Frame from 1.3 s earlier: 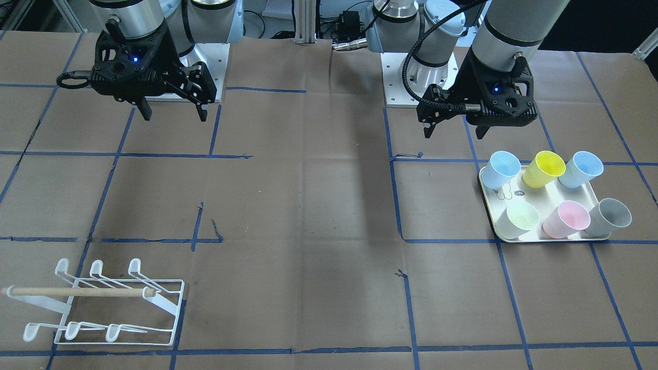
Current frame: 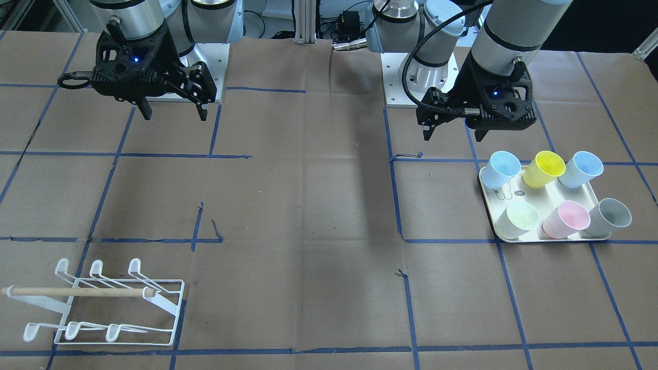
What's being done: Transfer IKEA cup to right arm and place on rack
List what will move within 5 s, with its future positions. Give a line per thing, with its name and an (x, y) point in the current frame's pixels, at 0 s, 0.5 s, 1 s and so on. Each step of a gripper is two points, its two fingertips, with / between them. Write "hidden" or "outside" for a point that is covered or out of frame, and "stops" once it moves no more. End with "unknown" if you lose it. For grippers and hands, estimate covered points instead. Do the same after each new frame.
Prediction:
robot's left gripper: (475, 138)/(428, 138) (479, 138)/(432, 137) (518, 142)/(471, 140) (562, 145)/(517, 143) (563, 176)/(518, 173) (551, 204)/(512, 203) (535, 214)/(498, 213) (524, 212)/(489, 210) (521, 214)/(490, 212) (512, 216)/(502, 215) (527, 217)/(526, 217)
robot's right gripper: (203, 117)/(152, 117) (203, 118)/(153, 117) (203, 117)/(153, 117) (204, 119)/(155, 118) (205, 120)/(156, 119) (207, 121)/(158, 120) (215, 143)/(168, 144) (231, 156)/(183, 164) (256, 155)/(210, 172) (272, 141)/(236, 163) (264, 125)/(245, 149)

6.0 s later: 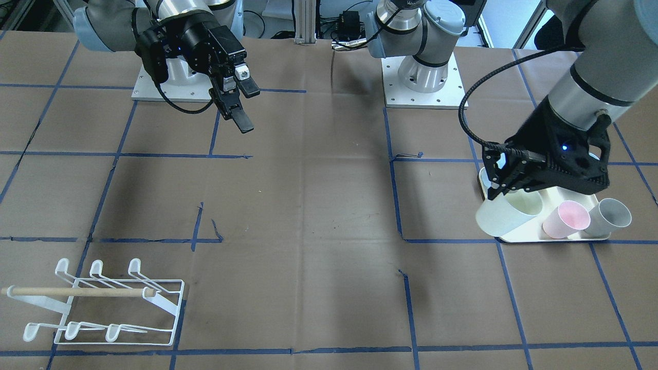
white cup: (509, 213) (447, 222) (390, 226) (352, 213) (314, 199) (302, 189) (295, 180) stops
robot's left gripper: (495, 197)/(494, 197) (436, 194)/(435, 193) (383, 205)/(382, 203) (343, 196)/(342, 195) (313, 180)/(312, 179) (293, 162)/(292, 161) stops
robot's right gripper: (252, 97)/(248, 129) (247, 101)/(249, 130) (247, 108)/(251, 133) (245, 114)/(255, 134) (251, 129)/(261, 143) (267, 151)/(273, 158) (273, 168)/(278, 172) (276, 178)/(278, 183) (284, 187)/(285, 191) (288, 190)/(288, 193) (290, 192)/(289, 194)

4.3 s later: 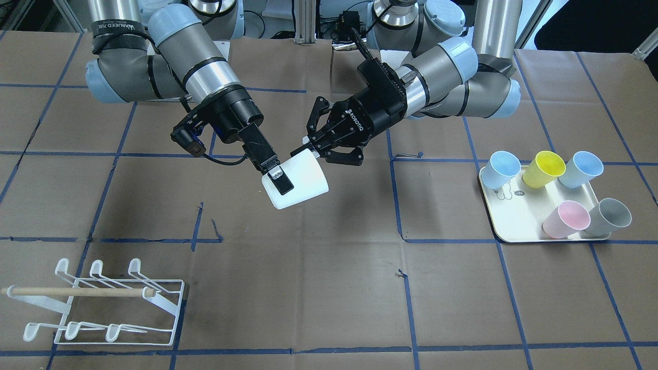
white cup: (295, 180) (295, 179) (296, 179) (295, 181) (253, 207) (199, 241) (147, 274) (97, 307) (90, 324) (87, 339) (98, 339)
robot's left gripper: (293, 160)/(292, 159) (293, 160)/(292, 159) (297, 165)/(290, 154) (328, 183)/(299, 140) (389, 198)/(352, 154) (444, 254)/(397, 220) (469, 266)/(417, 255) (468, 191)/(419, 185) (469, 146)/(422, 141) (500, 130)/(456, 128) (537, 122)/(498, 122)
robot's right gripper: (287, 189)/(286, 193) (290, 192)/(289, 194) (290, 192)/(289, 194) (289, 193)/(289, 196) (273, 214)/(272, 218) (210, 250)/(199, 256) (152, 276)/(121, 282) (109, 312)/(64, 315) (86, 342)/(43, 343) (94, 350)/(53, 350) (109, 347)/(70, 347)

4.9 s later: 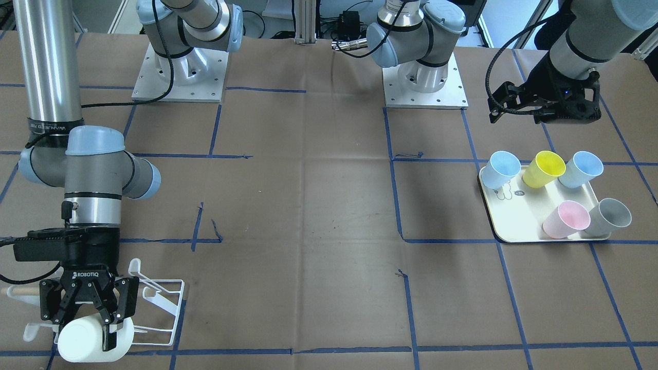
white cup: (96, 339) (107, 337) (117, 336) stops
light blue cup: (501, 170) (501, 170) (501, 170) (501, 170) (501, 170) (504, 173) (513, 178) (531, 183) (493, 202) (454, 222) (414, 239)
robot's left gripper: (532, 121)/(491, 121) (538, 133)/(499, 132) (516, 154)/(481, 155) (505, 164)/(472, 164) (510, 163)/(478, 164) (498, 167)/(486, 167) (502, 172)/(501, 172) (530, 169)/(529, 169) (506, 185)/(505, 185) (444, 201)/(443, 200) (398, 215)/(397, 214)
robot's right gripper: (105, 349)/(66, 349) (114, 343)/(76, 343) (117, 338)/(65, 339) (101, 327)/(42, 329) (115, 279)/(52, 289) (147, 230)/(100, 248) (201, 194)/(179, 220) (217, 166)/(215, 190) (217, 166)/(226, 185) (215, 169)/(231, 183) (212, 170)/(229, 184)

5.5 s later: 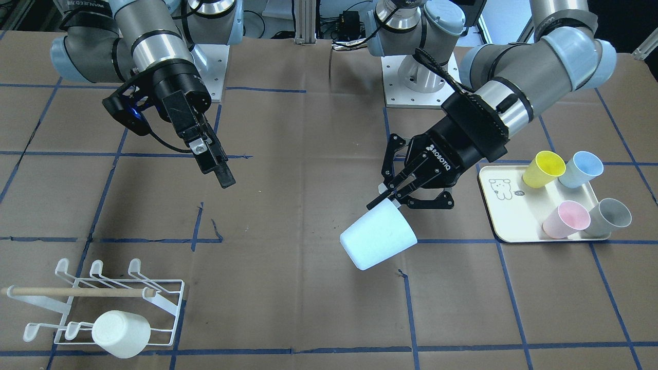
light blue cup: (378, 235) (341, 210) (335, 204) (330, 198) (330, 198) (330, 198) (330, 198) (330, 198) (331, 197) stops
robot's left gripper: (365, 209)/(364, 208) (333, 188)/(332, 187) (326, 181)/(325, 180) (324, 180)/(323, 179) (324, 180)/(323, 178) (324, 179)/(323, 178) (324, 179)/(323, 178) (324, 179)/(323, 178) (324, 178)/(323, 177) (328, 184)/(320, 173) (350, 193)/(318, 151)
robot's right gripper: (212, 171)/(229, 184) (212, 171)/(229, 184) (212, 173)/(229, 186) (236, 183)/(248, 187) (285, 180)/(283, 178) (307, 179)/(299, 176) (317, 194)/(307, 189) (327, 204)/(316, 197) (330, 205)/(321, 200) stops

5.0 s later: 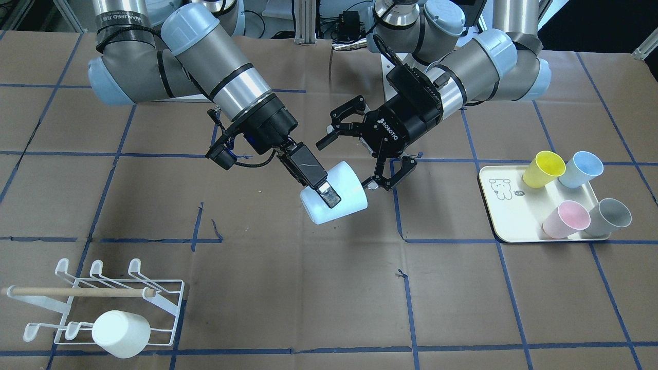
light blue cup: (334, 193) (263, 222) (192, 252) (122, 281) (75, 300) (28, 320) (3, 333) (10, 337) (23, 337) (38, 336) (48, 336)
robot's left gripper: (350, 193)/(319, 151) (409, 207)/(368, 167) (466, 237)/(416, 206) (501, 246)/(448, 233) (484, 181)/(435, 182) (473, 150)/(425, 153) (478, 149)/(430, 149) stops
robot's right gripper: (334, 202)/(325, 198) (304, 227)/(298, 221) (224, 259)/(216, 258) (125, 286)/(106, 287) (40, 305)/(4, 308) (7, 329)/outside (3, 338)/outside (15, 341)/outside (37, 333)/outside (34, 329)/outside (8, 320)/outside

